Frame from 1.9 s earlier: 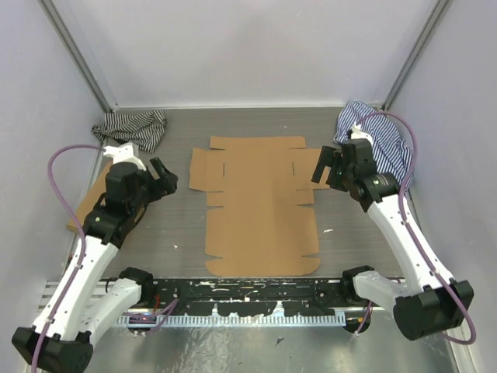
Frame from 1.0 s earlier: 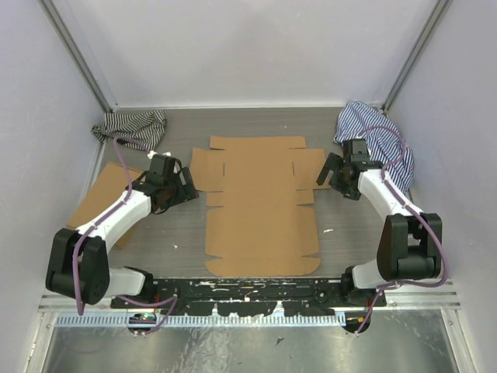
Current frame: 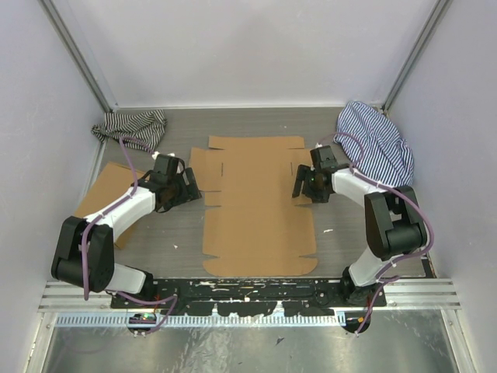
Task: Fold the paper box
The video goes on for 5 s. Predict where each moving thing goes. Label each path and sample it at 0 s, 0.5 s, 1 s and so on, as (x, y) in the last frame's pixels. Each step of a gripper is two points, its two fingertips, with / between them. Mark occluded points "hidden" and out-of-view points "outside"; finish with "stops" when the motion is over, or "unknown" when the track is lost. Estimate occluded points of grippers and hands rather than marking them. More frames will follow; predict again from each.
robot's left gripper: (180, 202)/(200, 195) (181, 203)/(200, 196) (181, 204)/(200, 197) (183, 208)/(201, 202) (188, 211)/(206, 206) (197, 208)/(215, 204) (199, 209)/(217, 206) (185, 209)/(207, 206) (198, 206)/(217, 202) stops
robot's right gripper: (294, 196)/(311, 201) (288, 187)/(306, 190) (291, 189)/(314, 193) (291, 196)/(314, 200) (287, 196)/(307, 200) (283, 191)/(301, 195) (290, 195)/(291, 195) (301, 196)/(301, 196) (298, 197)/(298, 197) (296, 198)/(297, 198) (296, 193)/(296, 193)

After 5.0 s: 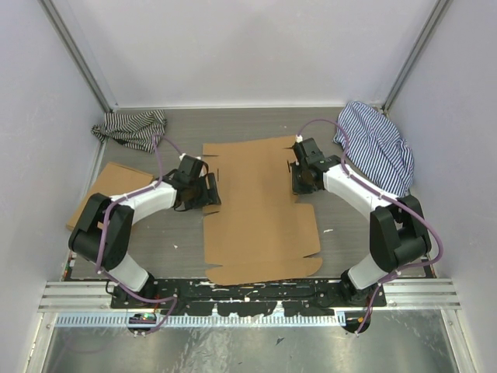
robot's left gripper: (202, 206)/(220, 202) (206, 202)/(223, 199) (202, 210)/(218, 206) (198, 210)/(215, 206) (194, 208)/(212, 203) (196, 208)/(213, 202) (204, 206)/(216, 198) (204, 204)/(214, 198) (200, 199)/(208, 194) (201, 201)/(206, 199) (213, 200)/(218, 199)
robot's right gripper: (296, 193)/(296, 193) (298, 194)/(299, 194) (298, 195)/(298, 195) (296, 194)/(296, 194) (295, 182)/(296, 182) (294, 181)/(294, 181) (294, 180)/(294, 180) (296, 180)/(296, 180) (297, 184)/(297, 184) (295, 187)/(296, 187) (296, 195)/(296, 195)

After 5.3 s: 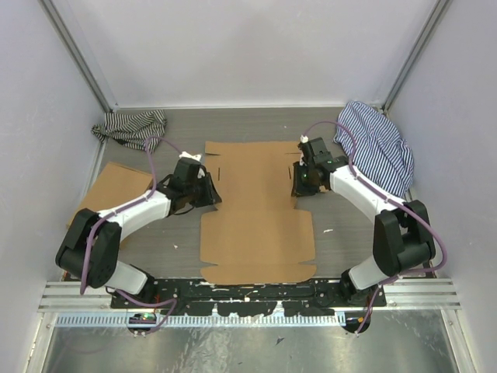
robot's left gripper: (215, 201)/(220, 200) (215, 198)/(221, 197) (219, 196)/(225, 195) (224, 195)/(229, 194) (228, 197)/(234, 196) (232, 200)/(237, 200) (232, 199)/(236, 198) (220, 187)/(228, 186) (195, 157)/(207, 152) (195, 149)/(207, 143) (196, 145)/(207, 139)
robot's right gripper: (292, 195)/(296, 195) (291, 193)/(303, 194) (297, 190)/(319, 194) (291, 193)/(309, 197) (283, 193)/(299, 196) (275, 200)/(289, 201) (275, 198)/(289, 200) (276, 174)/(291, 175) (290, 138)/(310, 144) (283, 139)/(301, 144) (284, 136)/(301, 141)

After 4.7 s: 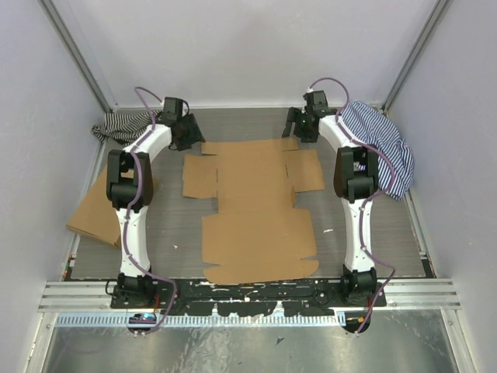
robot's left gripper: (192, 146)/(204, 140) (199, 146)/(209, 141) (206, 144)/(211, 141) (214, 143)/(217, 141) (215, 144)/(215, 144) (215, 142)/(215, 142) (216, 138)/(216, 138) (218, 139)/(219, 139) (222, 140)/(224, 139) (208, 142)/(216, 139) (206, 148)/(214, 144)
robot's right gripper: (284, 136)/(301, 140) (284, 137)/(301, 142) (283, 138)/(300, 142) (283, 138)/(300, 142) (284, 139)/(301, 144) (286, 142)/(303, 146) (290, 143)/(297, 145) (282, 143)/(292, 145) stops

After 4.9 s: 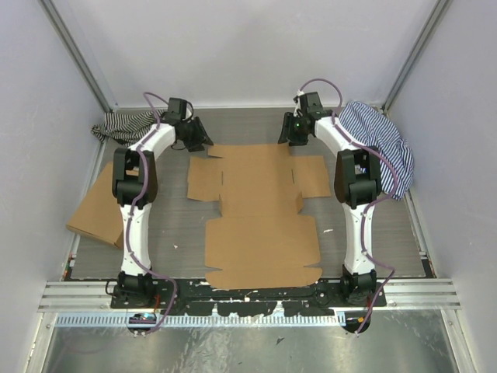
robot's left gripper: (204, 148)/(212, 143) (212, 148)/(219, 144) (225, 143)/(232, 139) (229, 146)/(235, 142) (227, 149)/(233, 146) (216, 148)/(226, 144) (206, 142)/(216, 139) (205, 141)/(215, 137) stops
robot's right gripper: (279, 143)/(289, 145) (277, 144)/(287, 146) (274, 146)/(285, 147) (274, 147)/(284, 149) (273, 147)/(283, 148) (274, 145)/(288, 147) (282, 138)/(292, 139) (286, 135)/(289, 135) (289, 139)/(297, 140) (296, 131)/(305, 132) (289, 140)/(298, 141)

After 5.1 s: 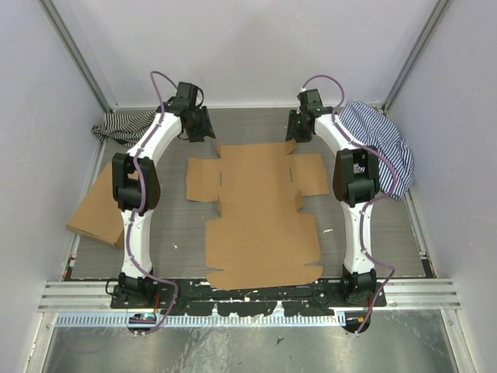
brown cardboard box blank: (260, 216) (260, 216) (262, 215) (262, 214) (262, 214) (260, 214) (255, 218) (245, 218) (236, 221) (237, 230) (238, 232)
robot's left gripper: (203, 140)/(213, 136) (203, 143)/(213, 140) (203, 145)/(213, 141) (202, 142)/(212, 138) (202, 141)/(212, 138) (201, 138)/(211, 135) (201, 124)/(213, 120) (206, 129)/(224, 134) (208, 136)/(229, 152) (224, 154)/(239, 172) (229, 165)/(239, 179)
robot's right gripper: (286, 140)/(295, 141) (273, 143)/(281, 143) (274, 144)/(283, 145) (285, 138)/(292, 138) (290, 137)/(292, 137) (290, 139)/(291, 139) (291, 140)/(291, 140) (278, 142)/(279, 142) (271, 156)/(271, 156) (269, 162)/(269, 162) (269, 160)/(269, 160)

